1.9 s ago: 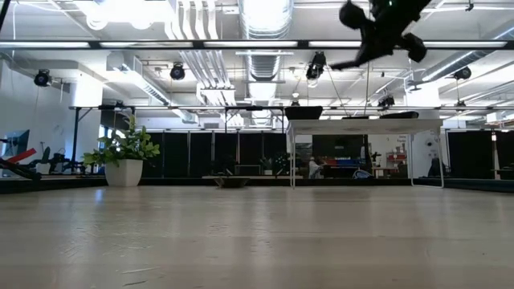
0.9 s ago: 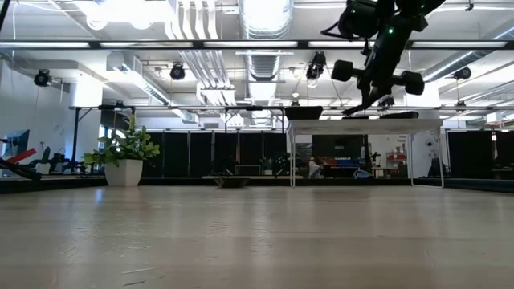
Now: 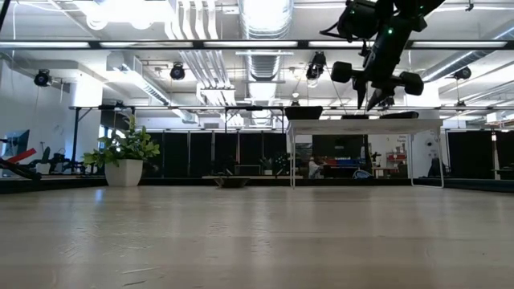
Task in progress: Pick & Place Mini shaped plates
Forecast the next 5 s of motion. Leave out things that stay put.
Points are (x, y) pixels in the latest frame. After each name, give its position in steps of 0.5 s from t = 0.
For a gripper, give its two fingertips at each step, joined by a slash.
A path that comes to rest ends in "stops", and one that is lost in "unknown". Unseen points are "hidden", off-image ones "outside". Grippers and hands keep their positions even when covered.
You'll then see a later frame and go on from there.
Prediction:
robot's left gripper: outside outside (207, 39)/(210, 41) (213, 95)/(216, 97) (212, 145)/(216, 145) (211, 159)/(216, 158) (207, 167)/(212, 166) (209, 169)/(214, 167) (212, 173)/(217, 171) (211, 179)/(216, 177) (215, 179)/(220, 177)
robot's right gripper: (359, 109)/(366, 110) (359, 92)/(368, 94) (358, 63)/(364, 66) (355, 44)/(359, 48) stops

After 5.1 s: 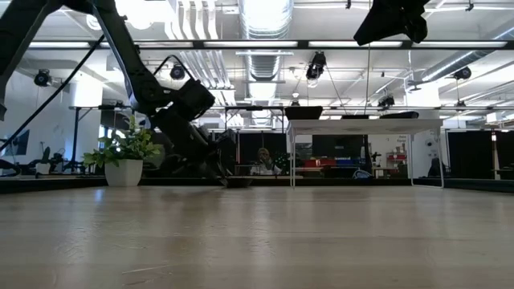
black leaf-shaped dish: (236, 182) (241, 182) (240, 182) (242, 178) (244, 174) (269, 163) (300, 150) (313, 162) (325, 174) (337, 186) (337, 187)
robot's left gripper: (217, 178)/(222, 176) (221, 175)/(226, 172) (219, 176)/(224, 173) (222, 180)/(226, 178) (226, 173)/(226, 173) (236, 149)/(236, 149) (278, 141)/(278, 141) (314, 175)/(314, 175) stops

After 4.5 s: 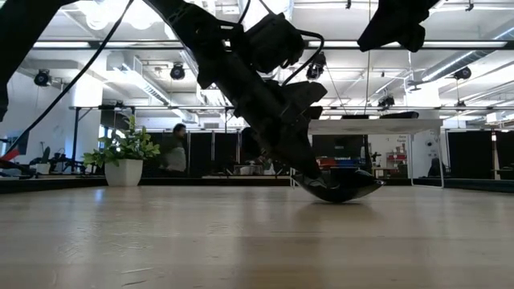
black leaf-shaped dish: (337, 186) (337, 187) (336, 188) (335, 189) (335, 189) (335, 189) (335, 189) (338, 187) (341, 185) (341, 178) (344, 141)
robot's left gripper: (314, 174)/(314, 174) (312, 174)/(312, 174) (310, 176)/(310, 175) (306, 156)/(311, 154) (263, 70)/(267, 67) (227, 42)/(229, 38) stops
robot's right gripper: (359, 46)/(361, 50) (359, 46)/(361, 50) (359, 46)/(361, 50) (360, 46)/(361, 50) (362, 71)/(362, 75) (348, 120)/(348, 122) (341, 163)/(344, 164) (345, 178)/(347, 179) (346, 192)/(349, 193) (345, 184)/(345, 184) (353, 133)/(353, 133)

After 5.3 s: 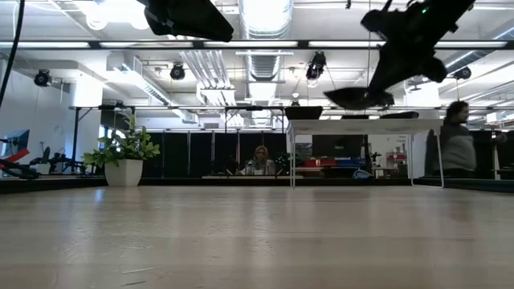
black leaf-shaped dish: (354, 98) (380, 59) (386, 74) (393, 89) (399, 104) (399, 108) (399, 112) stops
robot's left gripper: (229, 38)/(231, 34) (229, 38)/(231, 34) (227, 44)/(228, 40) (227, 44)/(228, 40) (227, 43)/(229, 39) (227, 43)/(229, 39) (227, 40)/(228, 36) outside outside outside outside
robot's right gripper: (369, 95)/(369, 95) (395, 58)/(395, 58) (415, 70)/(415, 70) (419, 87)/(419, 87) (418, 95)/(419, 96) (417, 97)/(421, 97) (404, 92)/(412, 92) (382, 67)/(382, 67) outside outside outside

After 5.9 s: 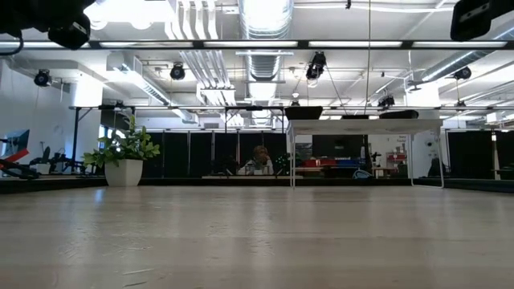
robot's left gripper: outside (106, 33)/(106, 33) (107, 50)/(107, 50) (108, 54)/(108, 54) stops
robot's right gripper: outside outside (490, 0)/(490, 0) (490, 8)/(490, 8) stops

